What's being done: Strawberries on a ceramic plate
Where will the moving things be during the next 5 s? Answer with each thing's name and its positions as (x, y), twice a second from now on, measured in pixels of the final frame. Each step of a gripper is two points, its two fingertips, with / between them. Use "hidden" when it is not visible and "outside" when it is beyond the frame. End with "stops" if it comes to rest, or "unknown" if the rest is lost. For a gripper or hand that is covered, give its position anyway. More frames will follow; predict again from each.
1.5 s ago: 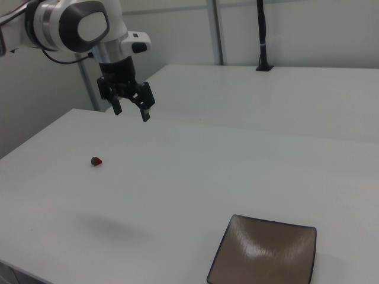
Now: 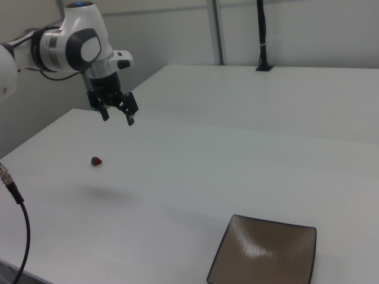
gripper: (131, 124)/(108, 120) (129, 123)/(107, 119) (122, 135)/(101, 131) (113, 142)/(93, 139) (111, 147)/(91, 143) (107, 151)/(87, 148) (107, 154)/(89, 152) (105, 157)/(88, 156) (104, 160)/(88, 160) (104, 162)/(89, 162) (102, 162)/(92, 163)

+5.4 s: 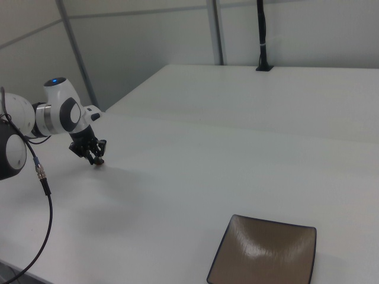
small red strawberry: (99, 161) (100, 157) (103, 153) (123, 140) (143, 128) (175, 134) (199, 157) (219, 187) (232, 213) (242, 238) (253, 247)
gripper: (101, 162)/(93, 163) (101, 162)/(93, 162) (103, 154)/(96, 155) (126, 136)/(119, 136) (146, 131)/(138, 131) (178, 135)/(170, 135) (213, 156)/(204, 155) (226, 190)/(216, 188) (226, 216)/(216, 213) (248, 243)/(236, 241) (262, 258)/(250, 256)

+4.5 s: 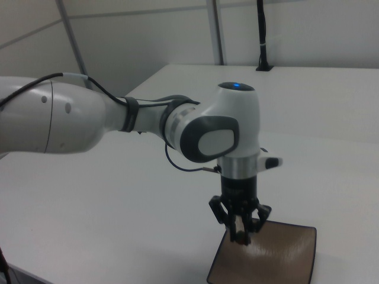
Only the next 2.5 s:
small red strawberry: (242, 238) (253, 247) (264, 256) (271, 263) (270, 265) (268, 267)
gripper: (247, 243)/(235, 240) (262, 258)/(250, 256) (276, 260)/(248, 255) (250, 215)/(214, 209) (205, 155)/(171, 150) (159, 132)/(132, 125)

